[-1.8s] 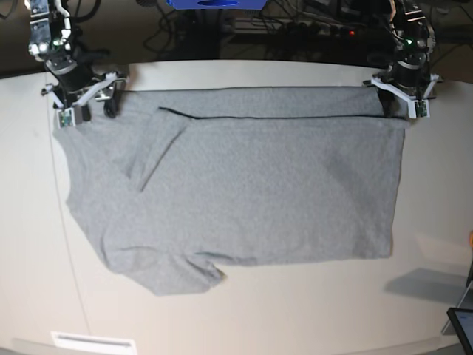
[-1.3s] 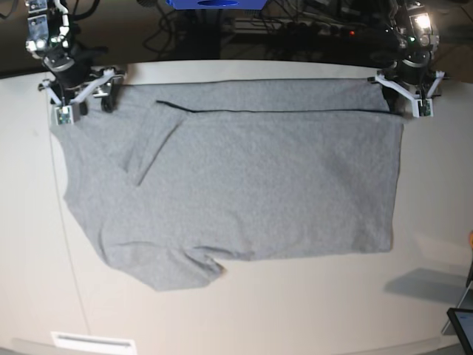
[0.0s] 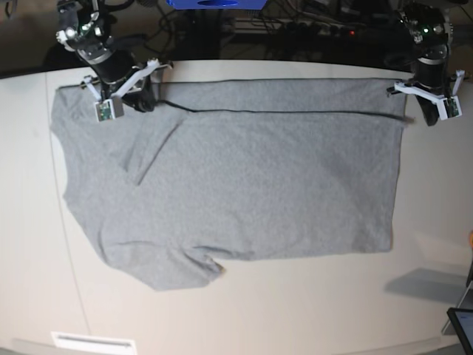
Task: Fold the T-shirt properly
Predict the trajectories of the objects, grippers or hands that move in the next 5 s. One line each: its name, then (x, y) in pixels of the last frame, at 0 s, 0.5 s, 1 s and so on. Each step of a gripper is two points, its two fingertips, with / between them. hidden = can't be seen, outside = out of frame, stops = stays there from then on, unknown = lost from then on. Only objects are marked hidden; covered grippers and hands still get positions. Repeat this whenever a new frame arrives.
robot's left gripper: (426, 118)/(426, 118) (429, 113)/(429, 113) (431, 113)/(431, 113) (431, 111)/(431, 111) (431, 111)/(431, 111) (444, 107)/(444, 107) (442, 108)/(442, 108) (442, 105)/(442, 105) stops
robot's right gripper: (151, 108)/(146, 109) (141, 118)/(129, 115) (140, 117)/(129, 112) (148, 111)/(138, 105) (147, 114)/(138, 108) (166, 113)/(157, 106) (145, 116)/(136, 108) (145, 112)/(137, 102) (158, 114)/(150, 105) (162, 118)/(161, 116) (171, 125)/(170, 124)

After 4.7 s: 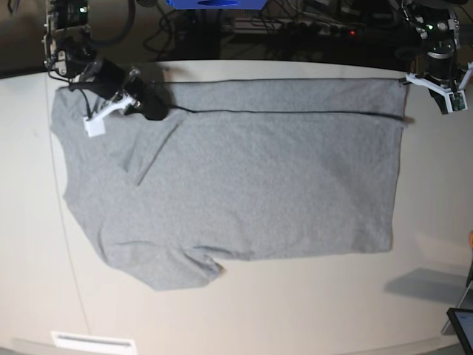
robot's left gripper: (442, 106)/(442, 106) (438, 97)/(438, 97) (438, 97)/(438, 97) (438, 97)/(438, 97) (439, 97)/(439, 97) (439, 97)/(439, 97) (438, 97)/(438, 97) (371, 99)/(368, 98) (344, 117)/(340, 115) (329, 124)/(326, 123) (379, 130)/(375, 129)
robot's right gripper: (162, 116)/(161, 116) (171, 136)/(170, 135) (175, 138)/(174, 137) (181, 138)/(180, 137) (195, 134)/(194, 133) (200, 135)/(199, 133) (184, 155)/(173, 146) (151, 154)/(142, 150) (152, 147)/(143, 144) (152, 146)/(143, 143) (114, 160)/(105, 158)

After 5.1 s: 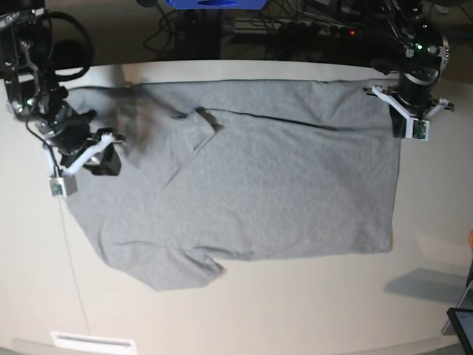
robot's left gripper: (397, 130)/(393, 129) (418, 138)/(414, 137) (427, 183)/(424, 182) (417, 186)/(413, 185) (417, 184)/(413, 183) (416, 184)/(412, 183) (416, 183)/(412, 182) (415, 183)/(412, 182) (415, 183)/(412, 182) (414, 184)/(411, 183) (420, 205)/(410, 204)
robot's right gripper: (116, 171)/(106, 171) (119, 232)/(109, 231) (93, 264)/(85, 260) (79, 258)/(50, 253) (92, 239)/(65, 235) (94, 238)/(68, 234) (109, 238)/(84, 233) (113, 236)/(90, 232) (121, 235)/(101, 232) (112, 226)/(111, 225) (112, 225)/(111, 225)

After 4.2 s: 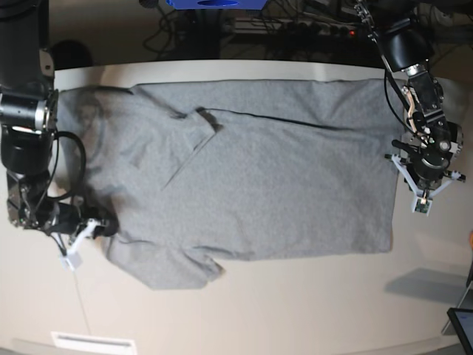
robot's left gripper: (415, 183)/(412, 182) (410, 186)/(407, 185) (423, 215)/(413, 214) (415, 233)/(404, 234) (423, 240)/(408, 244) (426, 243)/(403, 249) (408, 239)/(387, 248) (404, 222)/(382, 232) (392, 225)/(371, 235) (375, 232)/(354, 240) (367, 229)/(365, 230)

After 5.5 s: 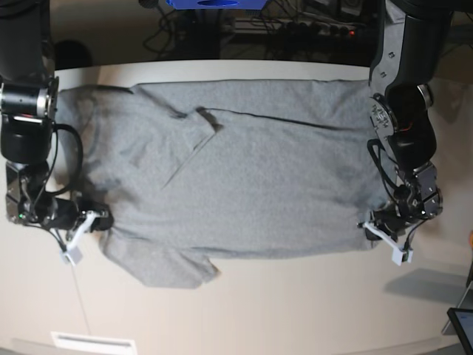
grey T-shirt: (224, 172) (224, 171) (224, 167) (224, 167) (224, 165) (224, 162) (224, 154) (222, 146) (220, 142) stops
robot's left gripper: (369, 229)/(367, 229) (368, 219)/(366, 219) (381, 214)/(379, 213) (387, 225)/(386, 224) (386, 223)/(384, 222) (393, 218)/(391, 218) (394, 205)/(392, 204) (396, 188)/(394, 187) (385, 171)/(384, 170) (384, 158)/(383, 157) (393, 159)/(376, 141)
robot's right gripper: (108, 223)/(107, 223) (107, 219)/(106, 220) (108, 225)/(107, 225) (108, 230)/(107, 231) (109, 227)/(108, 227) (111, 220)/(110, 221) (98, 209)/(97, 210) (85, 200)/(83, 201) (90, 179)/(88, 180) (92, 175)/(90, 175) (91, 164)/(73, 170)

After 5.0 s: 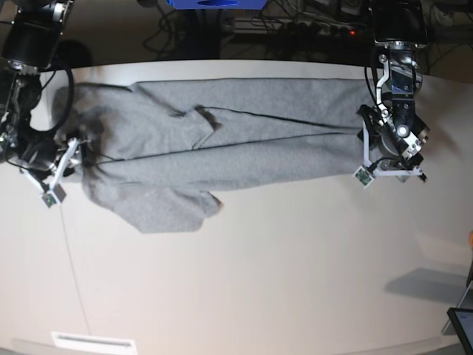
robot's left gripper: (393, 159)/(376, 141) (422, 183)/(403, 167) (413, 175)/(395, 165) (461, 142)/(461, 141) (464, 125)/(464, 125) (464, 125)/(464, 125) (463, 126)/(463, 126) (463, 126)/(463, 126) (463, 126)/(463, 126) (446, 136)/(446, 136) (428, 143)/(428, 142)
robot's right gripper: (91, 164)/(73, 170) (85, 174)/(60, 182) (106, 207)/(79, 222) (137, 242)/(114, 248) (146, 225)/(125, 227) (156, 225)/(134, 229) (157, 225)/(135, 228) (146, 220)/(145, 220) (143, 226)/(142, 226) (136, 218)/(135, 219) (126, 194)/(125, 195)

